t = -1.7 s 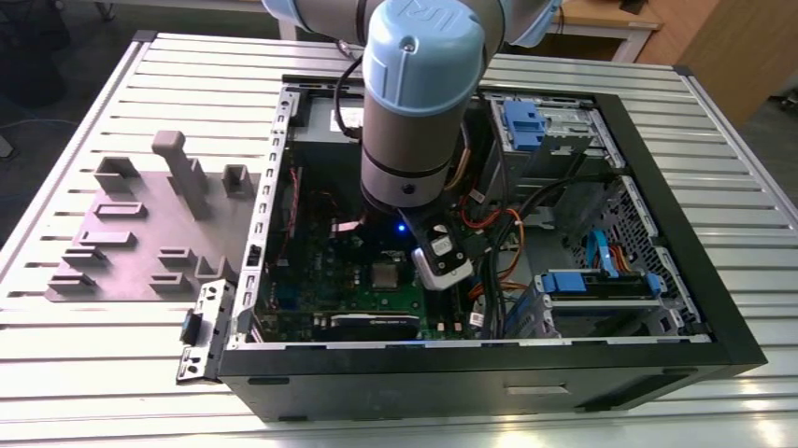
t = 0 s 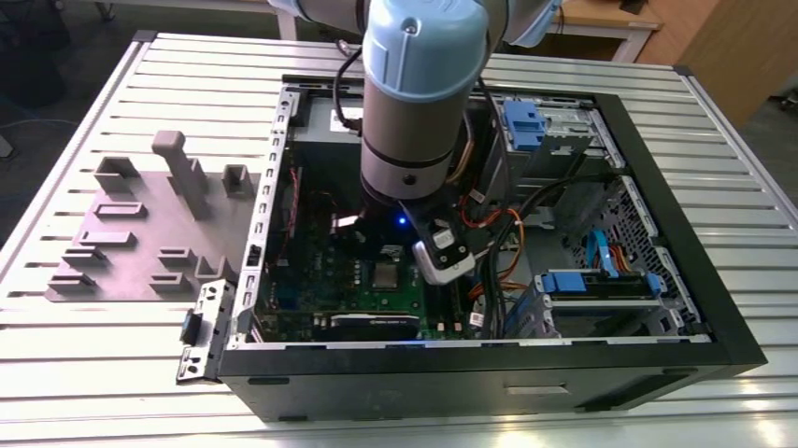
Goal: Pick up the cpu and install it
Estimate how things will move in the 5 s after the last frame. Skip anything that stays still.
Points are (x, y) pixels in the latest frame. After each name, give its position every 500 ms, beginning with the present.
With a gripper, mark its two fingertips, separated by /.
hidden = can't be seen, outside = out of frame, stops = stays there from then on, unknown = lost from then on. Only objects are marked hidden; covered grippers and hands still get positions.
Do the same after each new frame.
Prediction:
gripper: (410, 273)/(376, 274) (403, 273)/(384, 274) (394, 274)/(392, 274) stops

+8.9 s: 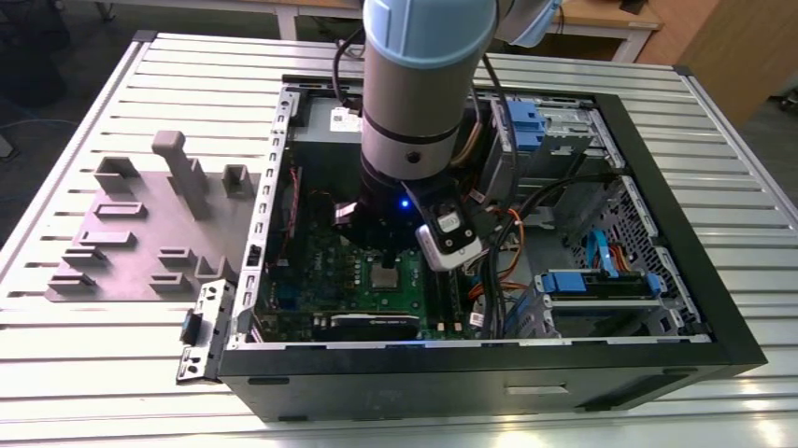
gripper: (394, 264)/(394, 264) (394, 264)/(394, 264) (394, 264)/(394, 264) (394, 264)/(394, 264) (395, 261)/(394, 261) (395, 258)/(394, 258) (395, 257)/(395, 257) (395, 257)/(395, 257) (399, 257)/(398, 257) (400, 254)/(399, 254) (400, 249)/(400, 249)

